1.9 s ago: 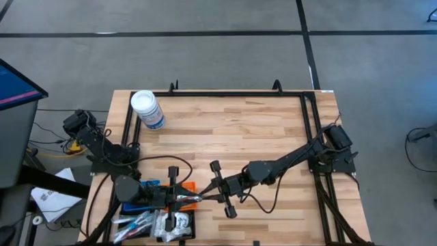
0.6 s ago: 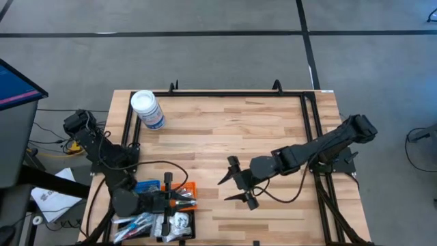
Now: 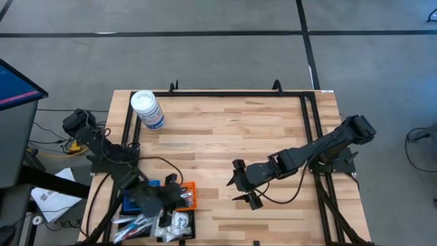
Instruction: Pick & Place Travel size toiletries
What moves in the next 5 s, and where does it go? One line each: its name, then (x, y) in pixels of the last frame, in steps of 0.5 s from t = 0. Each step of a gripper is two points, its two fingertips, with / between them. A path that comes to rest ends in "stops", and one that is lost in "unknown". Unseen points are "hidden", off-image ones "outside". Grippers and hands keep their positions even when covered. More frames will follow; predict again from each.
robot's left gripper: (188, 206)/(188, 207) (182, 196)/(182, 197) (182, 196)/(181, 200) (188, 181)/(188, 187) (200, 186)/(200, 192) (210, 183)/(210, 189) (211, 183)/(211, 189) (208, 171)/(208, 177) (181, 159)/(180, 164) (171, 161)/(170, 165) (175, 161)/(175, 166)
robot's right gripper: (232, 200)/(227, 187) (233, 199)/(228, 185) (232, 198)/(228, 184) (239, 185)/(238, 171) (263, 179)/(261, 165) (270, 163)/(268, 151) (271, 148)/(272, 137) (271, 142)/(273, 132) stops

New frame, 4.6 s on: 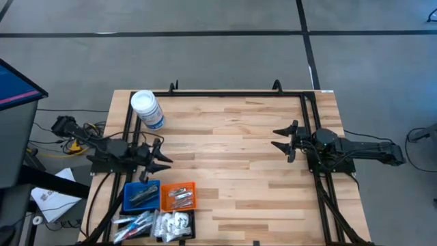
robot's left gripper: (173, 162)/(171, 167) (176, 161)/(175, 166) (178, 162)/(177, 166) (176, 156)/(174, 160) (173, 145)/(172, 150) stops

